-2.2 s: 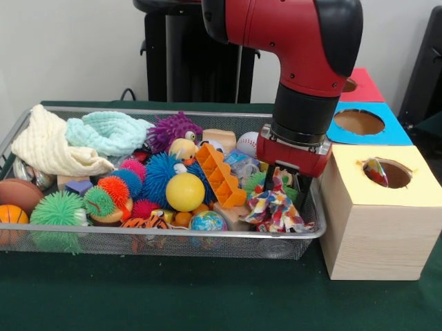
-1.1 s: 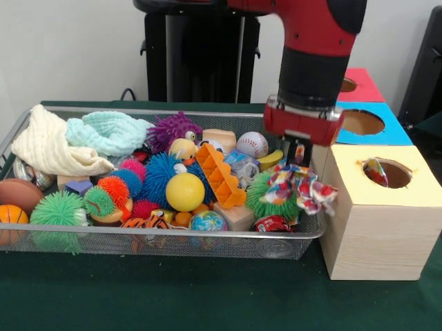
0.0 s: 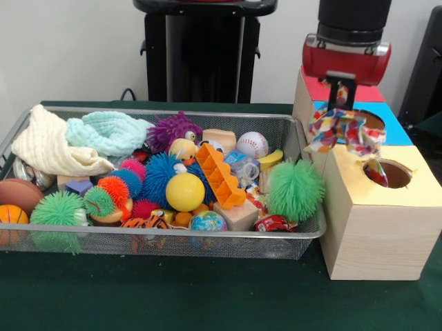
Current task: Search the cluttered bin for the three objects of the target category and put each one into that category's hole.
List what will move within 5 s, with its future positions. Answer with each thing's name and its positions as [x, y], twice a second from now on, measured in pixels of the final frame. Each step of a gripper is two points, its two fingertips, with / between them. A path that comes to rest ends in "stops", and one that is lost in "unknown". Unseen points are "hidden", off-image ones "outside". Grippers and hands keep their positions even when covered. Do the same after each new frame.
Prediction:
crumpled polka-dot paper: [344, 129] [330, 140] [304, 183] [304, 183] [304, 183] [304, 183] [304, 183] [304, 183] [304, 183] [306, 183] [308, 182]
green spiky ball: [295, 190] [277, 189] [270, 190] stops
gripper: [331, 127]/[331, 127] [346, 108]/[327, 105] [347, 103]/[316, 99] [354, 103]/[322, 99] [350, 116]/[318, 112] [334, 139]/[304, 134] [320, 160]/[292, 154] [301, 170]/[274, 163] [293, 169]/[267, 162] [298, 159]/[274, 153] [314, 150]/[290, 145]

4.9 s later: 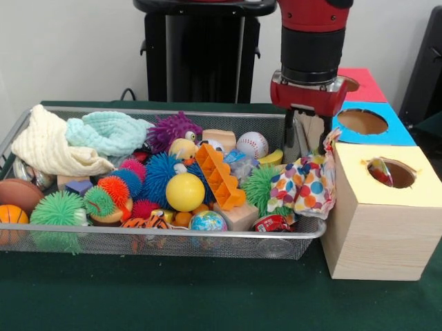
crumpled polka-dot paper: [307, 181] [310, 184] [309, 193] [309, 192] [309, 189] [308, 183] stops
gripper: [315, 152]/[290, 147] [317, 149]/[292, 145] [320, 174]/[293, 171] [339, 184]/[310, 182] [353, 177]/[324, 174] [354, 156]/[325, 152] [318, 152]/[289, 146] [304, 151]/[275, 144] [300, 155]/[273, 149] [296, 162]/[270, 156] [316, 152]/[290, 147]

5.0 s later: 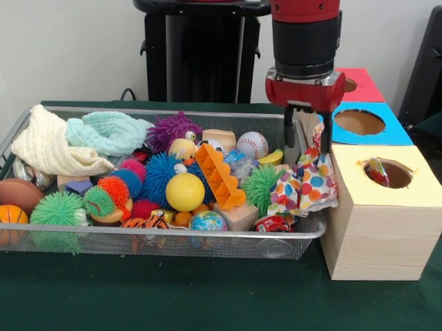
crumpled polka-dot paper: [308, 182] [307, 191] [305, 199] [307, 199] [308, 199] [309, 200] [309, 199] [310, 188] [310, 165] [311, 156] [337, 142]
gripper: [316, 152]/[290, 147] [315, 165]/[290, 161] [308, 184]/[283, 180] [319, 183]/[293, 179] [317, 183]/[294, 180] [310, 181]/[310, 181] [312, 180]/[312, 180] [317, 162]/[317, 162] [324, 139]/[324, 139] [328, 129]/[328, 129] [344, 106]/[344, 106]

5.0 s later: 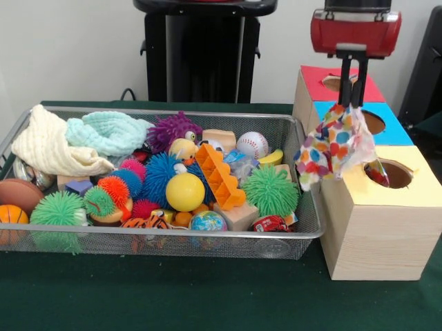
crumpled polka-dot paper: [337, 142] [351, 132] [357, 135] [364, 141] [388, 137] [396, 140] [389, 149] [393, 150] [401, 148] stops
gripper: [344, 106]/[344, 106] [354, 86]/[354, 86] [358, 91]/[358, 91] [365, 104]/[365, 104] [389, 106]/[389, 106] [394, 108]/[394, 108] [374, 123]/[374, 123] [380, 125]/[380, 125] [404, 124]/[377, 121] [402, 127]/[372, 124] [405, 116]/[374, 112]

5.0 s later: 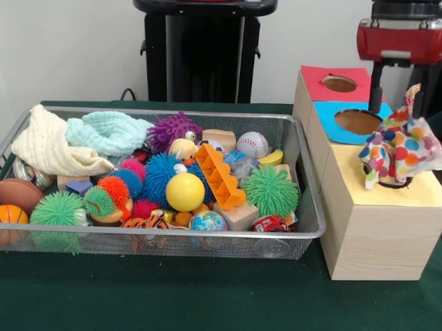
crumpled polka-dot paper: [403, 146] [416, 154] stops
gripper: [405, 116]/[374, 112] [424, 72]/[391, 68] [428, 58]/[392, 56] outside/[415, 54] [436, 60]/[436, 60] [423, 70]/[423, 70] [402, 76]/[402, 76] [403, 80]/[403, 80] [419, 88]/[419, 88] [405, 100]/[405, 100] [363, 130]/[363, 130]

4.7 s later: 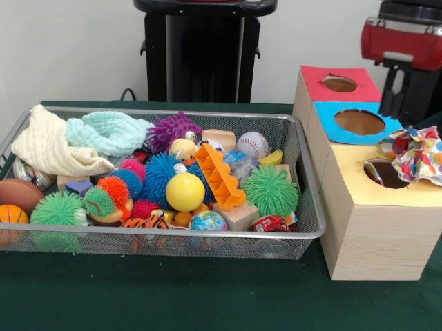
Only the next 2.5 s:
crumpled polka-dot paper: [416, 154] [416, 154] [426, 153] [440, 157] hidden hidden
gripper: [385, 114]/[385, 114] [364, 137]/[364, 137] [384, 137]/[384, 137] [386, 137]/[386, 137] [382, 136]/[382, 136] [375, 117]/[375, 117]

